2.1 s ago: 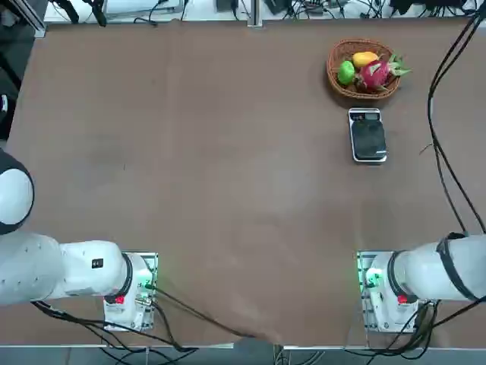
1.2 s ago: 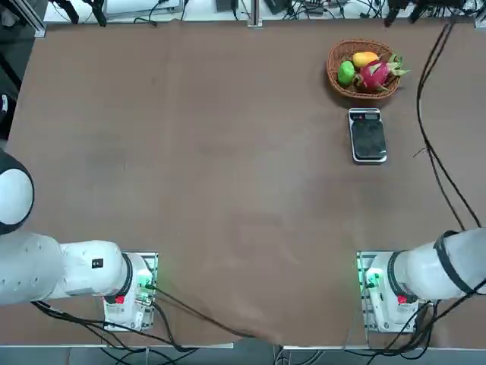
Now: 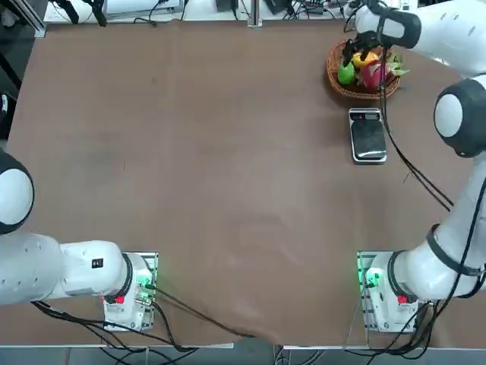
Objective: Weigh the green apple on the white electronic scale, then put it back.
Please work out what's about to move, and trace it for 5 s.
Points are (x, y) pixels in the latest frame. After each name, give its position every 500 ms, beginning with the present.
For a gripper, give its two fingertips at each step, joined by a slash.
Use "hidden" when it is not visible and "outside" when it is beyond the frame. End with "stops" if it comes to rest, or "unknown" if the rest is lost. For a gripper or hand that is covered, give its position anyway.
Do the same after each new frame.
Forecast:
green apple: (346, 73) (346, 73) (346, 73) (346, 73) (348, 71) (350, 66) (359, 59) (370, 79) (373, 107) (372, 121) (372, 126)
right gripper: (345, 65)/(362, 60) (339, 71)/(356, 65) (339, 74)/(355, 68) (338, 77)/(355, 71) (340, 75)/(356, 68) (342, 68)/(359, 62) (351, 63)/(367, 56) (361, 82)/(378, 76) (364, 109)/(380, 104) (363, 123)/(379, 118) (363, 127)/(379, 122)

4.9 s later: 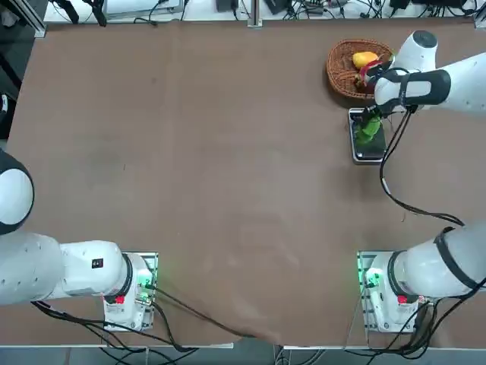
right gripper: (363, 127)/(379, 122) (364, 129)/(380, 123) (364, 129)/(380, 123) (363, 129)/(381, 123) (363, 124)/(383, 118) (369, 101)/(388, 95) (377, 72)/(399, 67) (387, 55)/(410, 51) (394, 46)/(420, 42) (394, 50)/(419, 47) (381, 74)/(402, 70)

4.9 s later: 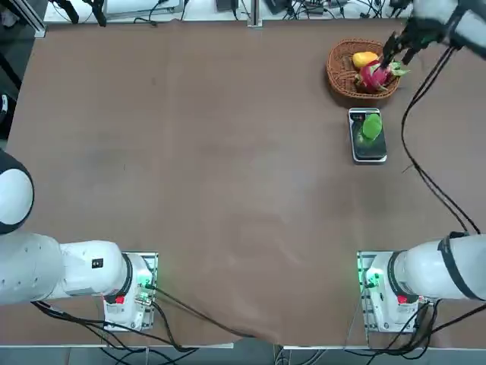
green apple: (372, 126) (372, 126) (372, 126) (372, 127) (372, 128) (372, 129) (372, 128) (373, 114) (376, 82) (365, 67) (351, 65)
right gripper: (384, 67)/(406, 63) (373, 96)/(392, 90) (366, 115)/(384, 108) (364, 122)/(382, 115) (363, 127)/(381, 120) (364, 131)/(380, 123) (364, 131)/(380, 124) (366, 116)/(381, 109) (368, 85)/(384, 78) (356, 69)/(372, 62) (343, 68)/(359, 61)

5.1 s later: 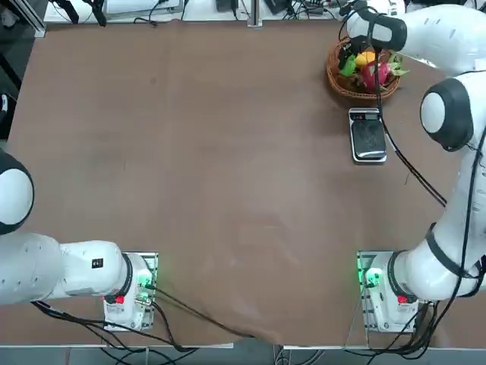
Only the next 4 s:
right gripper: (340, 68)/(356, 62) (339, 73)/(355, 66) (338, 74)/(356, 67) (339, 68)/(357, 61) (351, 40)/(369, 30) (368, 20)/(390, 14) (388, 11)/(415, 5) (401, 23)/(430, 20) (409, 27)/(439, 25)

